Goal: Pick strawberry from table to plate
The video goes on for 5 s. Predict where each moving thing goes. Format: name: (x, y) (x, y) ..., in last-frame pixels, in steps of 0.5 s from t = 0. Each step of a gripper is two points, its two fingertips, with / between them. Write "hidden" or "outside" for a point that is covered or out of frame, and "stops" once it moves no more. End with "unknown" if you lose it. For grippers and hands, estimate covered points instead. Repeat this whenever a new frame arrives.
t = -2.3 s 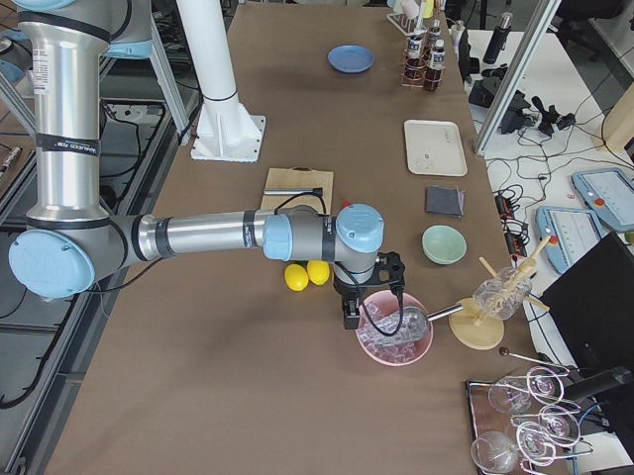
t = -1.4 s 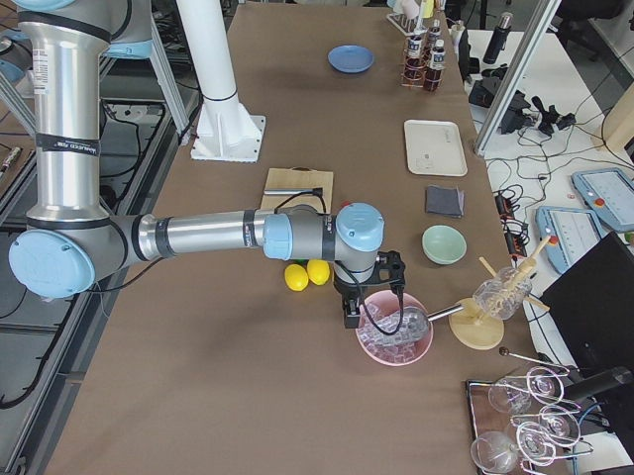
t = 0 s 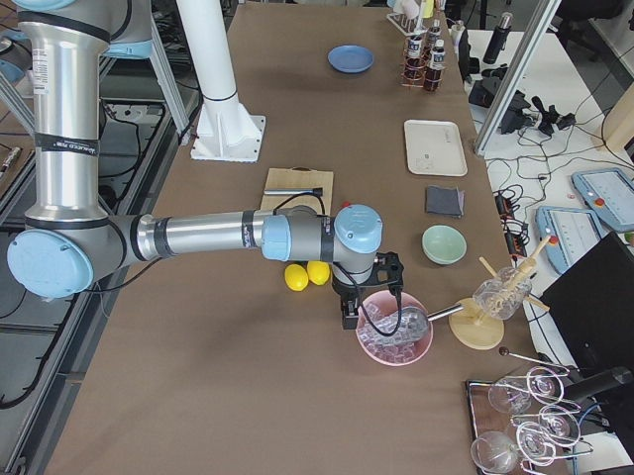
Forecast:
blue plate: (351, 58) (351, 58) (351, 58) (351, 58) (351, 58) (351, 59) (353, 59) (357, 70) (356, 83) (344, 105) (332, 127)
right gripper: (349, 329)/(349, 323) (350, 328)/(350, 322) (352, 325)/(352, 319) (354, 322)/(354, 316) (356, 319)/(356, 314) (357, 318)/(357, 312) (357, 317)/(357, 311) (369, 296)/(369, 290) (375, 274)/(375, 268) (367, 251)/(367, 245) (358, 227)/(358, 221)
left gripper: outside outside outside (352, 24)/(352, 21) (354, 39)/(354, 36) (355, 51)/(355, 48) (356, 51)/(356, 48) (355, 59)/(355, 56) (351, 70)/(351, 67) (339, 91)/(339, 88) (326, 113)/(326, 109)

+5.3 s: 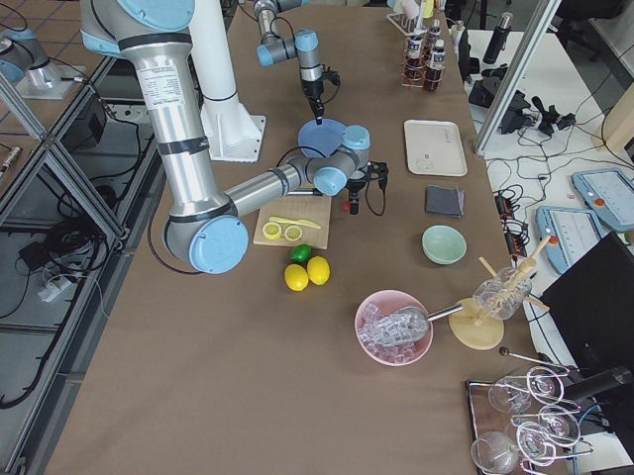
red strawberry: (347, 207) (347, 207) (347, 207) hidden hidden hidden hidden hidden (326, 143) stops
right gripper: (354, 214)/(354, 208) (350, 212)/(350, 207) (347, 208)/(347, 203) (346, 197)/(346, 193) (338, 174)/(338, 169) (329, 150)/(329, 146) (325, 142)/(325, 138) (327, 148)/(328, 144) (344, 158)/(345, 153) (359, 207)/(359, 202) (372, 272)/(372, 267)
left gripper: (319, 125)/(319, 121) (323, 124)/(323, 120) (326, 122)/(326, 120) (330, 119)/(330, 116) (342, 101)/(342, 99) (355, 84)/(355, 81) (361, 76)/(361, 73) (361, 75)/(361, 72) (363, 68)/(363, 65) outside outside

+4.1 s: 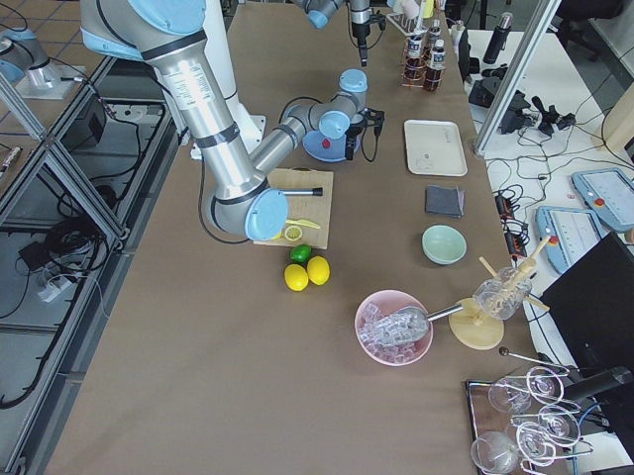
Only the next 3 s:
right gripper: (349, 160)/(350, 155) (363, 226)/(363, 220) (376, 291)/(376, 286) (388, 348)/(387, 342) (388, 353)/(387, 347) stops

